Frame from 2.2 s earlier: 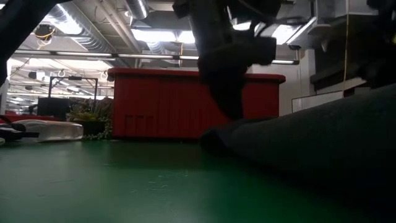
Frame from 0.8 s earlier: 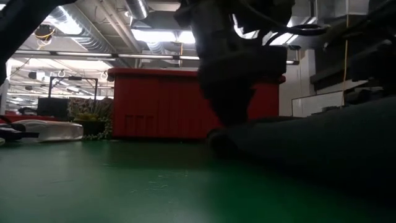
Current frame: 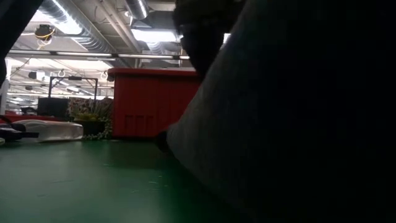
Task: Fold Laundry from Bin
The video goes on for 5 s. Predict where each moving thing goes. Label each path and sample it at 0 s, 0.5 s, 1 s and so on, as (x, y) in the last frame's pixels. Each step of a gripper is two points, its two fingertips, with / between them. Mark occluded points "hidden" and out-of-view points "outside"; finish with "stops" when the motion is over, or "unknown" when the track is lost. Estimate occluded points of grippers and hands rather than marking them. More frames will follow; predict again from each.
dark denim jeans: (306, 121) (306, 121) (310, 124) (316, 129) stops
left gripper: (212, 87)/(207, 84) (215, 110)/(210, 107) (217, 126)/(212, 124) (218, 138)/(212, 136) (222, 133)/(217, 131) (226, 132)/(220, 130) (218, 135)/(213, 133) (214, 126)/(210, 124) (206, 135)/(201, 133) (214, 122)/(210, 120) (229, 91)/(225, 89)
right gripper: outside outside outside (340, 136)/(334, 134) (332, 132)/(326, 130) (319, 130)/(313, 128) (314, 137)/(308, 135) (314, 137)/(308, 135) (314, 137)/(308, 135) (318, 124)/(312, 122) (351, 92)/(344, 89)

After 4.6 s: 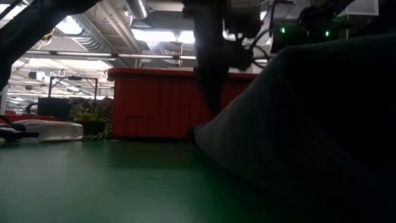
dark denim jeans: (316, 129) (316, 129) (316, 129) (316, 129) (316, 129) (318, 129) (320, 129) (313, 130) (270, 134) (254, 138) (258, 141)
left gripper: (217, 118)/(213, 116) (233, 84)/(228, 82) (252, 43)/(218, 37) (270, 15)/(225, 4) outside (282, 11)/(272, 5) (281, 12)/(271, 6) (265, 21)/(251, 15) (187, 61)/(157, 53) (161, 100)/(124, 97) (169, 139)/(132, 144)
right gripper: (319, 121)/(312, 119) (359, 85)/(352, 82) outside outside outside outside outside outside outside outside outside

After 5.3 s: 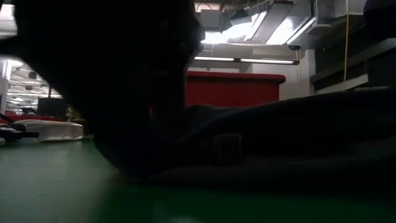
dark denim jeans: (260, 142) (260, 145) (257, 117) (251, 79) (258, 81) (283, 83) (293, 92) (300, 102) (312, 116) (316, 123) (316, 125)
left gripper: (173, 162)/(137, 172) (159, 175)/(139, 175) (156, 166)/(140, 165) outside outside outside outside (235, 50)/(228, 48) (243, 82)/(238, 79) (255, 102)/(249, 99) (254, 110)/(249, 108)
right gripper: outside outside outside outside outside outside outside (392, 71)/(385, 68) (375, 90)/(369, 88) (382, 100)/(376, 98) (381, 102)/(375, 100)

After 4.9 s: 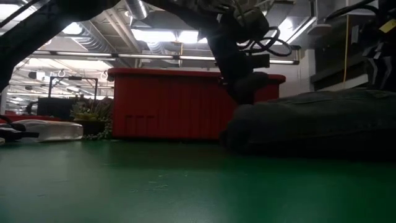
dark denim jeans: (316, 125) (316, 123) (316, 128) (316, 130) (316, 133) (318, 133) (317, 134) (319, 134) (323, 134) (327, 133) (327, 133)
left gripper: (251, 114)/(246, 111) (267, 94)/(261, 92) (264, 81)/(260, 78) (243, 103)/(239, 101) (238, 114)/(233, 111) (251, 122)/(244, 119) (244, 125)/(239, 122) (208, 121)/(203, 119) (227, 111)/(204, 100) (259, 98)/(215, 78) (256, 132)/(236, 129)
right gripper: (381, 105)/(374, 103) (382, 90)/(376, 87) (385, 86)/(379, 84) (373, 102)/(367, 100) (393, 115)/(368, 113) (394, 120)/(370, 117) (394, 120)/(369, 117) (395, 124)/(387, 121) outside outside outside

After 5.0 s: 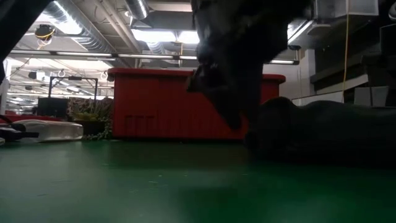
dark denim jeans: (327, 133) (326, 133) (326, 134) (326, 133) (322, 133) (312, 133) (308, 133) stops
left gripper: (256, 132)/(236, 129) (269, 155)/(253, 145) (260, 155)/(246, 147) (266, 154)/(257, 150) (258, 152)/(250, 149) (234, 154)/(225, 152) (208, 153)/(202, 151) (180, 151)/(181, 148) (153, 148)/(160, 144) (127, 141)/(135, 136) (200, 86)/(200, 81)

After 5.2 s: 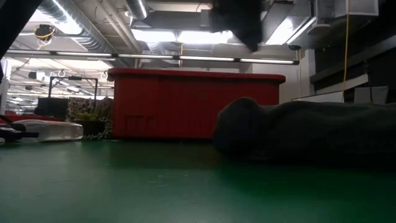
left gripper: (255, 52)/(250, 47) (241, 130)/(235, 127) (238, 135)/(231, 132) (281, 57)/(287, 53) (260, 119)/(254, 116) (269, 109)/(269, 105) (280, 98)/(287, 94) (286, 106)/(293, 103) (274, 134)/(279, 131) (275, 124)/(280, 121) (276, 118)/(281, 115)
right gripper: outside outside outside outside outside outside outside (378, 111)/(359, 102) (380, 133)/(360, 128) (378, 114)/(358, 104) (377, 103)/(357, 90)

